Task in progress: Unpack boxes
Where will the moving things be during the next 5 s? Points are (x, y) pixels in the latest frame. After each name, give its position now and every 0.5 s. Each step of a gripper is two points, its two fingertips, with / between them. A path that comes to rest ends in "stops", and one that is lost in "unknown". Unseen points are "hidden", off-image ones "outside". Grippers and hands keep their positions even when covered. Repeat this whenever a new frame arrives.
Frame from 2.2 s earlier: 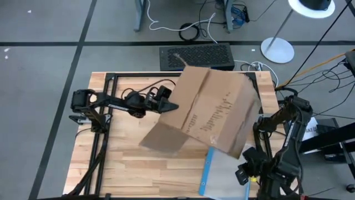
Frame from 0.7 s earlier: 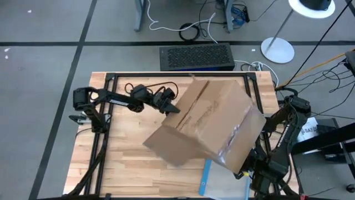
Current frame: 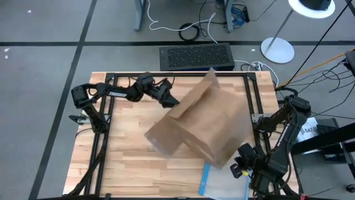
brown cardboard box: (204, 121) (202, 119) (202, 119) (209, 123) (212, 125) (210, 123) (210, 121) (210, 119) (209, 115) (207, 113) (201, 115)
robot's left gripper: (179, 109)/(178, 105) (179, 105)/(178, 102) (165, 68)/(162, 69) (180, 97)/(180, 101) (174, 106)/(175, 112) (158, 110)/(159, 116) (164, 125)/(166, 131) (175, 126)/(177, 132) (178, 125)/(178, 126) (175, 119)/(175, 119) (173, 122)/(173, 122)
robot's right gripper: (235, 159)/(235, 159) (234, 161)/(235, 160) (238, 168)/(238, 168) (232, 174)/(233, 174) (232, 173)/(232, 173) (230, 171)/(230, 171) (228, 168)/(229, 168) (227, 168)/(228, 168) (227, 168)/(227, 167) (238, 167)/(238, 167) (235, 166)/(235, 166)

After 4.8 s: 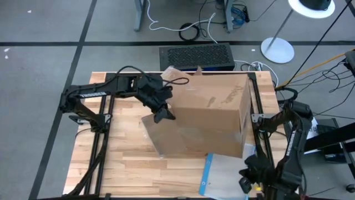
brown cardboard box: (204, 113) (197, 117) (201, 119) (199, 117) (202, 113) (203, 110) stops
robot's left gripper: (174, 119)/(174, 119) (171, 126)/(171, 126) (168, 133)/(168, 133) (164, 136)/(164, 136) (164, 137)/(164, 137) (165, 137)/(165, 137) (164, 141)/(164, 141) (163, 145)/(163, 145) stops
robot's right gripper: (240, 173)/(240, 172) (231, 157)/(232, 157) (223, 142)/(224, 142) (218, 134)/(219, 134) (216, 135)/(217, 135) (216, 136)/(216, 135) (217, 137)/(217, 136) (216, 142)/(216, 141) stops

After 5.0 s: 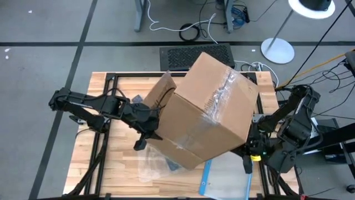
brown cardboard box: (205, 109) (206, 108) (211, 108) (212, 101) (193, 116) (197, 114) (201, 113) (200, 115) (203, 116) (206, 118) (211, 117)
bubble wrap sheet: (160, 149) (160, 150) (160, 148) (159, 146) (158, 146) (155, 143) (152, 141) (146, 135) (145, 133) (144, 132) (145, 128)
robot's left gripper: (163, 145)/(163, 145) (166, 143)/(166, 143) (165, 138)/(165, 138) (165, 127)/(165, 127) (154, 130)/(154, 130) (154, 121)/(154, 121) (163, 125)/(163, 125) (166, 123)/(163, 132) (159, 106)/(158, 118) (154, 109)/(154, 120) (142, 120)/(142, 129)
robot's right gripper: (218, 140)/(218, 140) (221, 143)/(221, 141) (235, 157)/(236, 152) (252, 171)/(252, 167) (259, 163)/(258, 159) (255, 151)/(254, 147) (241, 124)/(241, 118) (222, 129)/(224, 125) (222, 140)/(225, 136) (234, 147)/(237, 143) (243, 148)/(246, 145)

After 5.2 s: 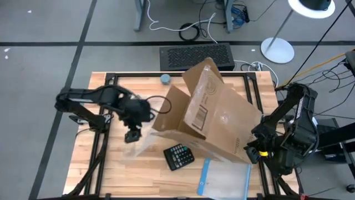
brown cardboard box: (212, 117) (214, 116) (214, 116) (216, 116) (225, 116) (228, 116) (228, 116) (227, 116) (225, 115) (223, 115) (221, 114)
clear zip pouch with blue edges: (226, 173) (225, 172) (222, 171) (214, 166) (210, 165) stops
bubble wrap sheet: (145, 127) (145, 127) (144, 125) (140, 115) (141, 108) (154, 116) (168, 122) (182, 127) (180, 127) stops
robot's left gripper: (141, 128)/(140, 137) (145, 134)/(147, 144) (143, 134)/(143, 134) (132, 115)/(132, 115) (136, 76)/(136, 76) (144, 58)/(144, 58) (210, 77)/(210, 77) (218, 102)/(218, 102) (218, 103)/(218, 103) (218, 104)/(218, 104) (218, 106)/(218, 106)
robot's right gripper: (244, 148)/(247, 145) (244, 147)/(248, 144) (243, 147)/(246, 144) (244, 154)/(246, 152) (245, 157)/(247, 155) (245, 156)/(247, 155) (243, 156)/(246, 155) (242, 156)/(244, 154) (240, 145)/(240, 141) (211, 127)/(211, 119) (198, 130)/(198, 120)

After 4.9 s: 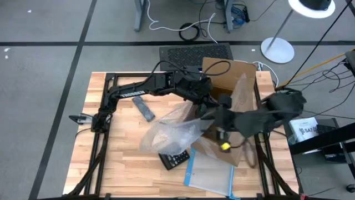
brown cardboard box: (221, 114) (219, 113) (230, 115) (242, 119) (243, 120) (246, 120) stops
clear zip pouch with blue edges: (211, 164) (211, 164) (211, 164) (211, 164) (213, 163) (218, 162) (221, 161) stops
bubble wrap sheet: (177, 128) (177, 126) (193, 131) (204, 132) (211, 137) (220, 145) (224, 152) (223, 152) (223, 149) (223, 145) (222, 143)
robot's left gripper: (218, 106)/(218, 106) (217, 108)/(217, 108) (215, 92)/(215, 93) (172, 88)/(172, 91) (165, 115)/(165, 118) (191, 133)/(190, 135) (186, 133)/(185, 135) (179, 144)/(179, 146) (182, 135)/(181, 140) (189, 131)/(188, 147) (193, 124)/(193, 125)
robot's right gripper: (200, 130)/(201, 120) (202, 122)/(202, 122) (219, 123)/(219, 123) (226, 131)/(226, 131) (233, 140)/(233, 140) (244, 143)/(244, 143) (241, 137)/(242, 135) (244, 131)/(245, 127) (244, 125)/(245, 123) stops

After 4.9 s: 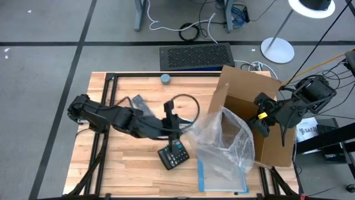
bubble wrap sheet: (223, 143) (218, 142) (234, 143) (233, 141) (232, 139) (231, 136) (232, 134) (234, 131) (235, 128) (237, 132) (237, 133)
robot's left gripper: (192, 124)/(193, 129) (210, 110)/(210, 111) (229, 104)/(229, 104) (220, 110)/(220, 110) (220, 107)/(220, 107) (218, 106)/(218, 106) (214, 109)/(213, 112) (208, 119)/(207, 125) (192, 116)/(191, 122) (190, 118)/(189, 123) (194, 122)/(192, 127)
robot's right gripper: (244, 125)/(245, 123) (241, 127)/(243, 125) (237, 128)/(239, 125) (241, 117)/(242, 114) (238, 113)/(237, 108) (227, 135)/(229, 130) (227, 131)/(229, 127) (226, 129)/(228, 124) (232, 118)/(234, 114) (236, 135)/(239, 130) (238, 138)/(241, 133)

